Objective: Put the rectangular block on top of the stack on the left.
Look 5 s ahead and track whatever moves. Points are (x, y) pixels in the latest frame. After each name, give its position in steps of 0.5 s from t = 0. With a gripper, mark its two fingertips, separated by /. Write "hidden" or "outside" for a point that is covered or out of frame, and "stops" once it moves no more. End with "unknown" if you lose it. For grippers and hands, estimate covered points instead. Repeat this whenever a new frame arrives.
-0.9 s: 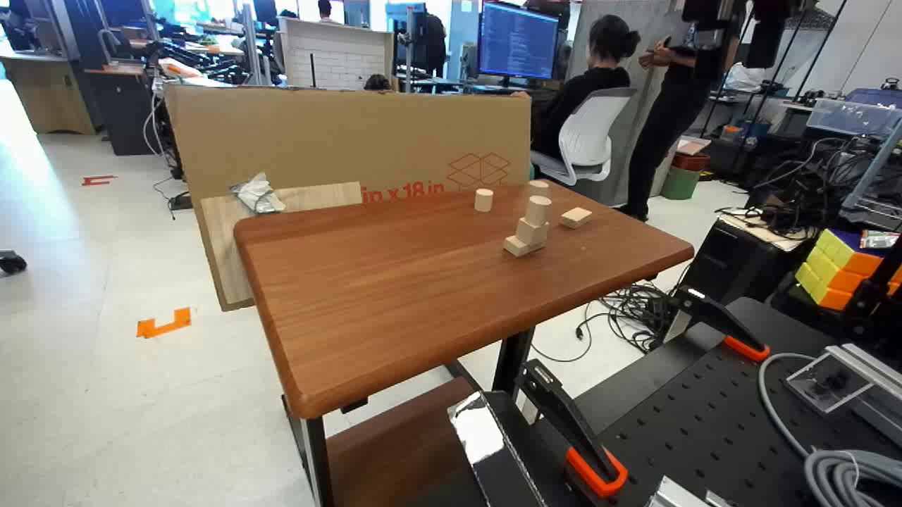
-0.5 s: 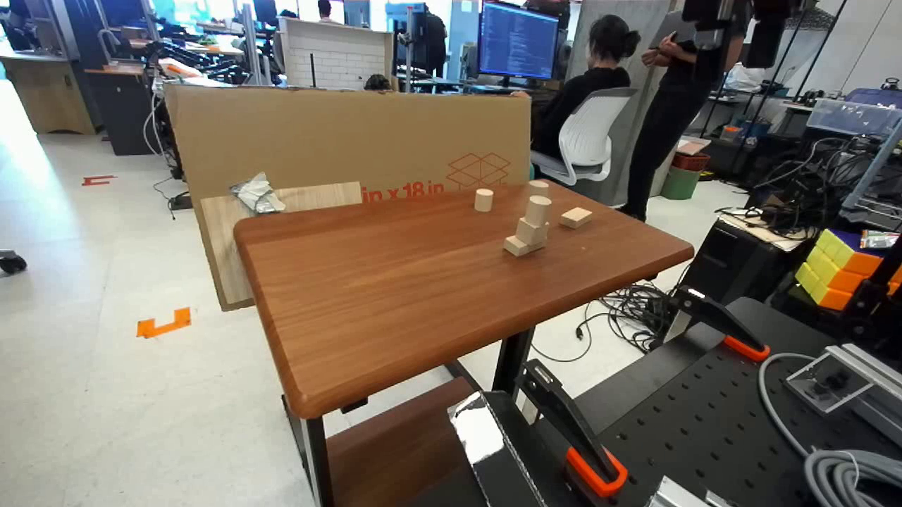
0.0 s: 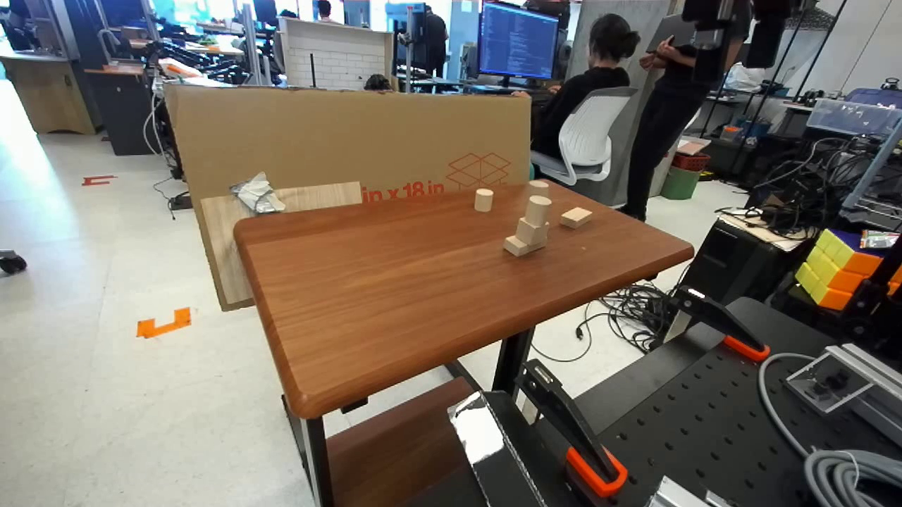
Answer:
gripper: (763, 65)/(715, 79) (763, 73)/(719, 87) (750, 104)/(723, 116) (700, 131)/(671, 140) (660, 165)/(629, 171) (641, 180)/(611, 188) (625, 193)/(596, 202) (614, 205)/(586, 214) (607, 213)/(579, 223) (593, 220)/(570, 230) (588, 216)/(572, 226)

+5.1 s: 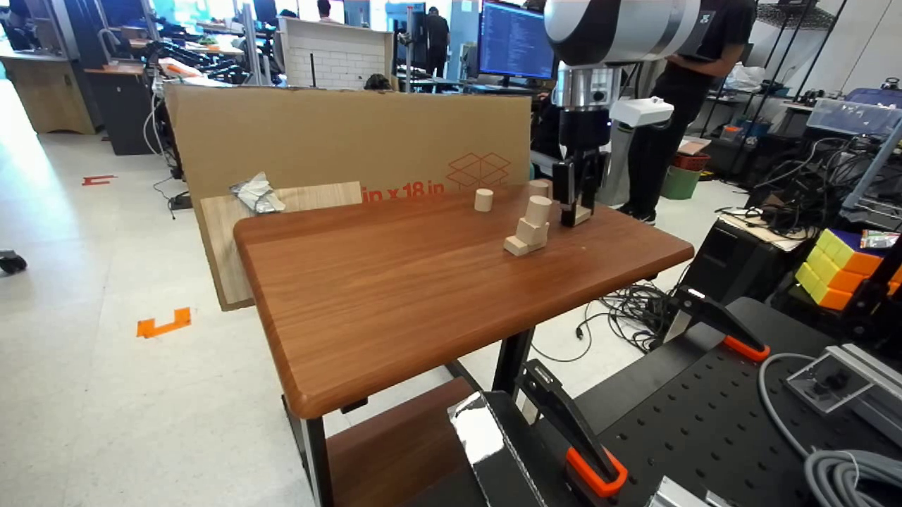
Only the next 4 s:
rectangular wooden block: (576, 215) (586, 211) (579, 189) (567, 179) (554, 169) (552, 174) (551, 182) (550, 189) (549, 194)
gripper: (587, 217)/(571, 226) (599, 213)/(582, 223) (593, 191)/(571, 199) (568, 159)/(540, 165) (569, 169)/(539, 175) (567, 184)/(537, 190) (568, 189)/(538, 196) (566, 191)/(536, 198) (564, 196)/(531, 204)

